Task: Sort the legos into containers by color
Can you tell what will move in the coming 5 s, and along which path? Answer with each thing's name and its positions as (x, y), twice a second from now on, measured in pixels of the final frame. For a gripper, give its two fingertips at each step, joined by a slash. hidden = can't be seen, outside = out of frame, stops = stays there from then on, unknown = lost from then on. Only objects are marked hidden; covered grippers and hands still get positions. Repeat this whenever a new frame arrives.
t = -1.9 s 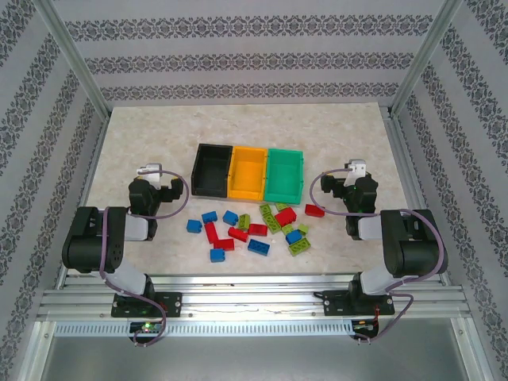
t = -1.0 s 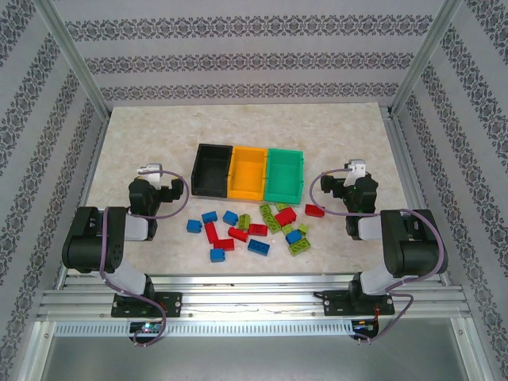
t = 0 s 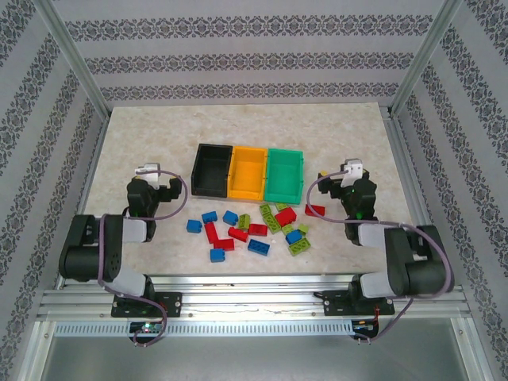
joined black, yellow and green bins: (248, 173) (248, 173) (240, 171) (234, 165) (233, 164) stops
long red brick: (315, 210) (315, 210) (315, 210) (315, 210) (315, 210) (311, 210) hidden hidden (267, 159) stops
small lime green brick: (282, 206) (282, 206) (280, 204) (280, 193) (279, 190) (279, 190) (279, 190) (279, 190) (279, 190) hidden hidden
robot's left gripper: (148, 175)/(174, 176) (146, 167)/(171, 162) (173, 182)/(191, 175) (177, 179)/(192, 171) (174, 180)/(189, 172) (170, 181)/(187, 173) (170, 183)/(187, 174) (170, 184)/(187, 175) (170, 184)/(187, 175) stops
robot's right gripper: (325, 171)/(352, 169) (325, 154)/(344, 158) (288, 182)/(295, 186) (281, 166)/(289, 169) (306, 195)/(323, 199) (301, 210)/(322, 213) (300, 205)/(316, 206) (267, 159)/(282, 159) (257, 158)/(278, 158) (269, 192)/(289, 191) (262, 181)/(281, 179)

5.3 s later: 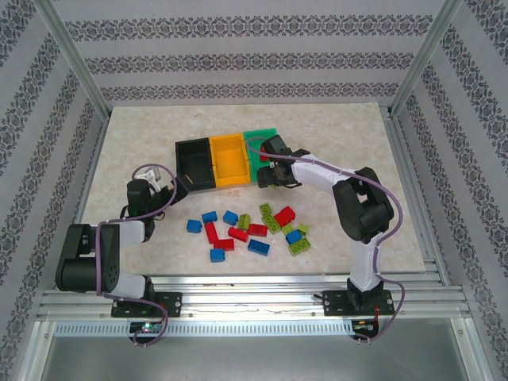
small lime green brick: (274, 183) hidden hidden hidden hidden hidden hidden hidden (225, 163) stops
robot's left gripper: (172, 189)/(188, 179) (172, 189)/(188, 179) (173, 189)/(189, 179) (173, 189)/(189, 179) (173, 189)/(189, 179) (173, 189)/(189, 179) (172, 187)/(188, 177) (166, 189)/(183, 177) (151, 199)/(172, 185) (174, 223)/(195, 212) (179, 232)/(199, 226)
robot's right gripper: (264, 180)/(284, 178) (265, 182)/(282, 180) (268, 180)/(277, 179) (266, 192)/(274, 190) (271, 189)/(279, 189) (250, 176)/(258, 176) (226, 161)/(242, 160) (241, 174)/(258, 171) (262, 187)/(278, 183) (266, 190)/(282, 185) (266, 189)/(282, 185)

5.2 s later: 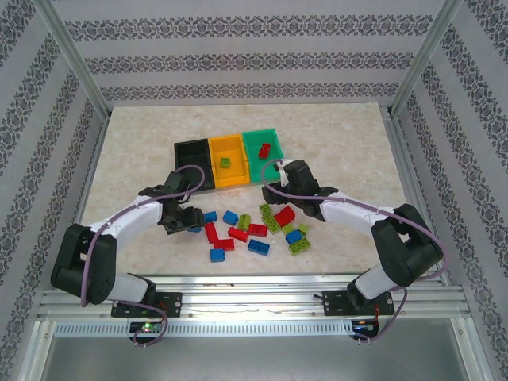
small blue brick: (194, 226) hidden hidden (193, 171) (190, 167) stops
small red brick: (289, 214) (289, 214) (289, 214) (289, 214) (289, 214) (289, 214) (289, 214) (291, 215) (296, 215) (300, 215) (301, 214)
small red brick: (281, 219) (281, 219) (281, 219) (281, 219) (281, 219) (281, 219) (281, 219) (282, 218) (286, 216) (290, 216) (291, 215)
robot's left gripper: (182, 228)/(199, 225) (188, 225)/(197, 223) (185, 193)/(193, 192) (183, 169)/(198, 166) (178, 177)/(194, 174) (177, 184)/(193, 181) (176, 194)/(191, 191) (179, 189)/(194, 187) stops
robot's right gripper: (266, 189)/(282, 185) (266, 190)/(282, 185) (266, 190)/(282, 185) (265, 189)/(281, 184) (265, 187)/(281, 183) (279, 186)/(295, 186) (278, 211)/(294, 209) (282, 210)/(297, 209) (291, 209)/(306, 210) (295, 208)/(310, 210) (298, 205)/(313, 208)

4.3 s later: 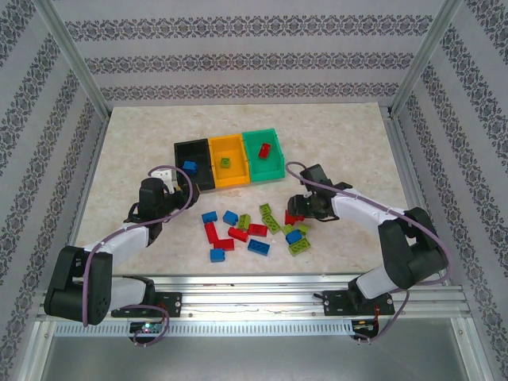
small red brick: (299, 215) (301, 214) (301, 210) (301, 204) (266, 155) (259, 164) stops
small red brick: (290, 217) (291, 215) (291, 215) (291, 215) (290, 215) (290, 215) hidden hidden (289, 215) hidden (268, 162)
robot's right gripper: (293, 210)/(308, 211) (295, 206)/(311, 209) (297, 206)/(310, 208) (296, 195)/(304, 196) (262, 146)/(272, 147) (271, 175)/(285, 176) (281, 212)/(295, 211) (284, 216)/(293, 214) (283, 210)/(290, 209) (273, 170)/(279, 169) (264, 156)/(276, 157)

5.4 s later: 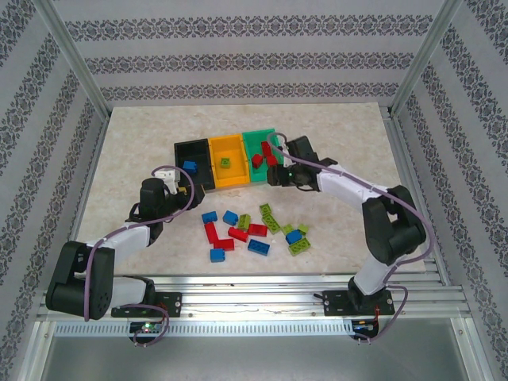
small blue brick: (210, 217) (210, 217) (210, 217) (218, 209) (229, 198) (281, 199) (286, 199) hidden hidden hidden hidden
robot's left gripper: (186, 189)/(201, 187) (186, 189)/(201, 186) (197, 208)/(213, 204) (198, 220)/(217, 218) (202, 220)/(214, 220) (203, 212)/(214, 212) (213, 204)/(227, 205) (209, 202)/(224, 202) (189, 208)/(203, 207) (176, 218)/(188, 212) (179, 215)/(190, 209)
robot's right gripper: (270, 177)/(282, 176) (274, 186)/(285, 184) (271, 188)/(283, 185) (272, 188)/(284, 185) (272, 188)/(284, 185) (272, 188)/(284, 185) (279, 191)/(293, 191) (278, 202)/(293, 202) (285, 194)/(290, 194) (230, 169)/(235, 168) (193, 160)/(204, 156)

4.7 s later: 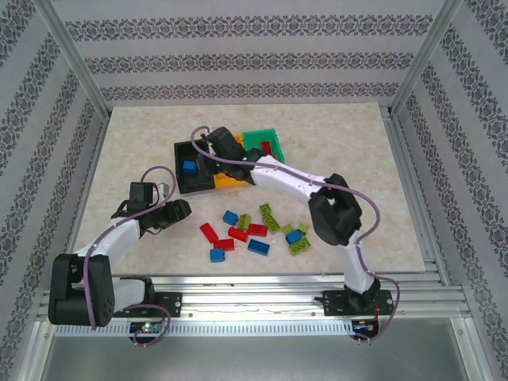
small blue brick: (230, 217) (230, 217) (230, 217) (230, 217) hidden hidden hidden hidden hidden hidden (188, 159)
robot's left gripper: (178, 216)/(189, 210) (181, 215)/(192, 209) (192, 213)/(203, 209) (210, 207)/(223, 207) (221, 211)/(234, 215) (222, 213)/(237, 219) (224, 215)/(234, 219) (211, 186)/(221, 188) (185, 156)/(199, 155) (192, 165)/(207, 165) (227, 198)/(241, 203)
robot's right gripper: (203, 162)/(210, 160) (204, 168)/(215, 164) (251, 173)/(262, 171) (274, 180)/(286, 178) (278, 181)/(291, 179) (277, 181)/(290, 179) (277, 181)/(290, 179) (276, 183)/(288, 181) (275, 184)/(287, 182) stops

